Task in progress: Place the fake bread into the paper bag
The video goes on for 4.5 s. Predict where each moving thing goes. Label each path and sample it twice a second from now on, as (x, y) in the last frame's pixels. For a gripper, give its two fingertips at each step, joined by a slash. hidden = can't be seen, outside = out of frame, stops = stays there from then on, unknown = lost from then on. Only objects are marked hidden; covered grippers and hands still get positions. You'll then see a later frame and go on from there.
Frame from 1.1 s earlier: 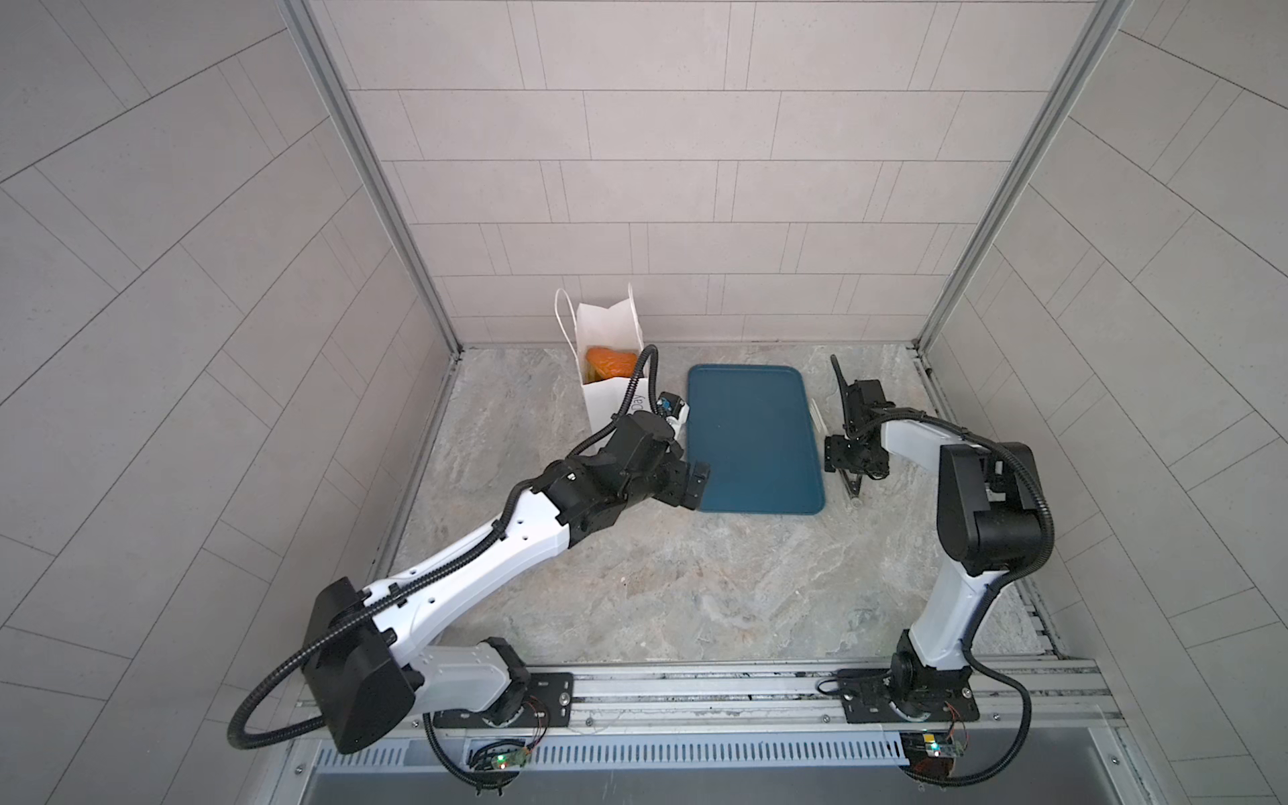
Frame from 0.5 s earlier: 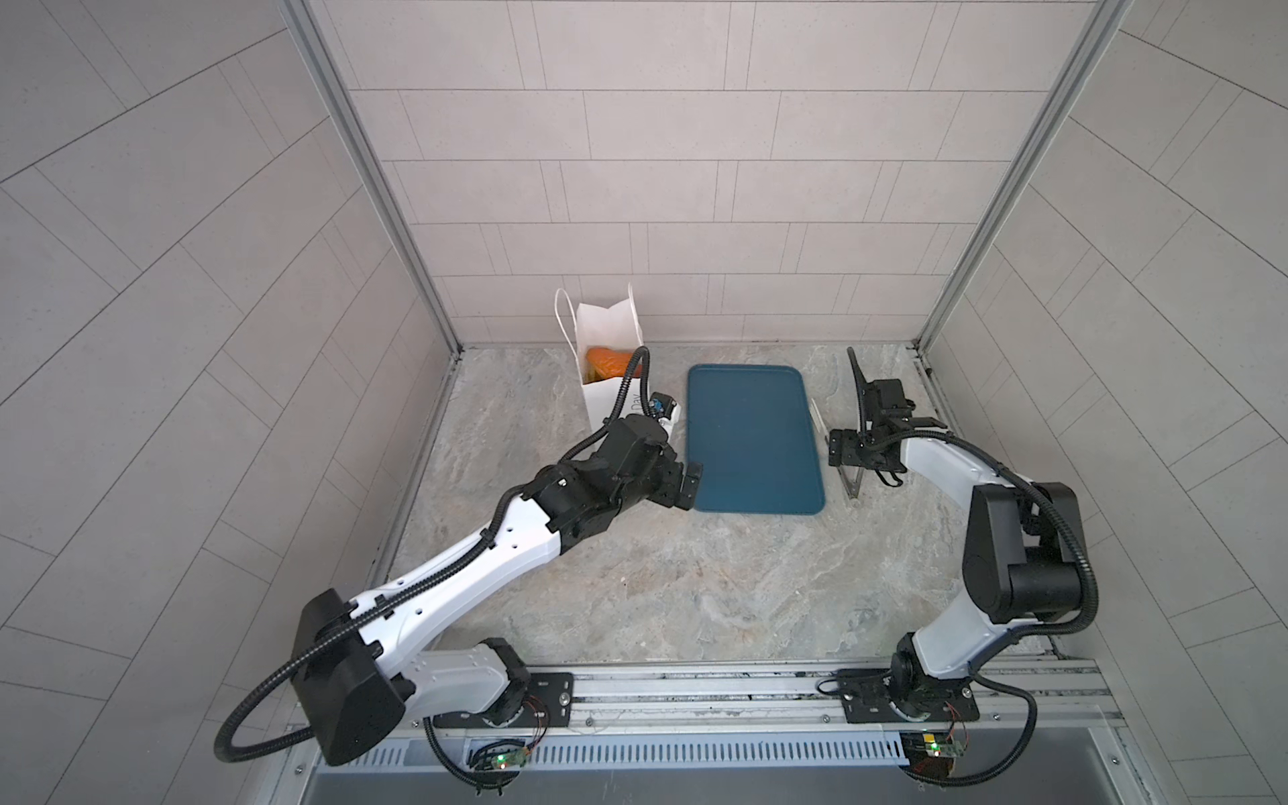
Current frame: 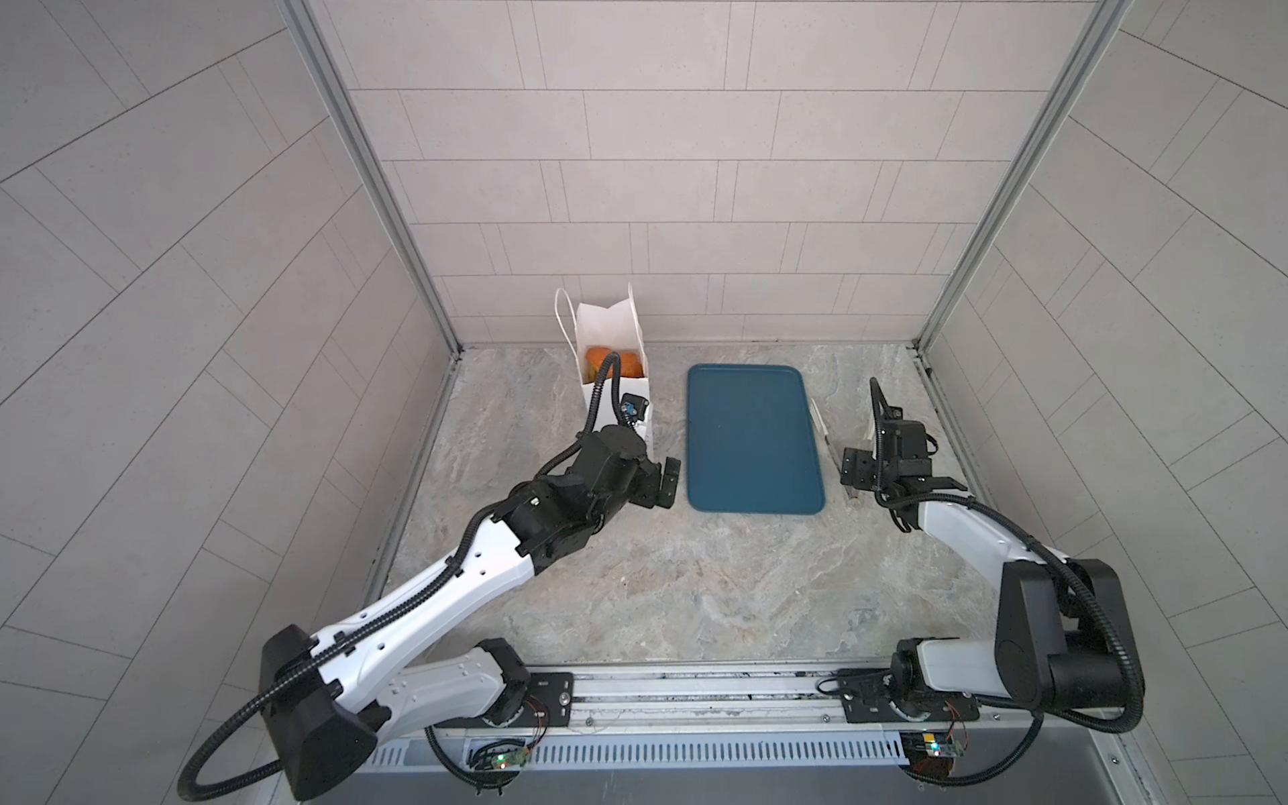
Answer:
left gripper: (630, 435)/(652, 441) (582, 439)/(604, 443) (544, 442)/(566, 444) (526, 445)/(548, 444) (519, 449)/(541, 447) stops

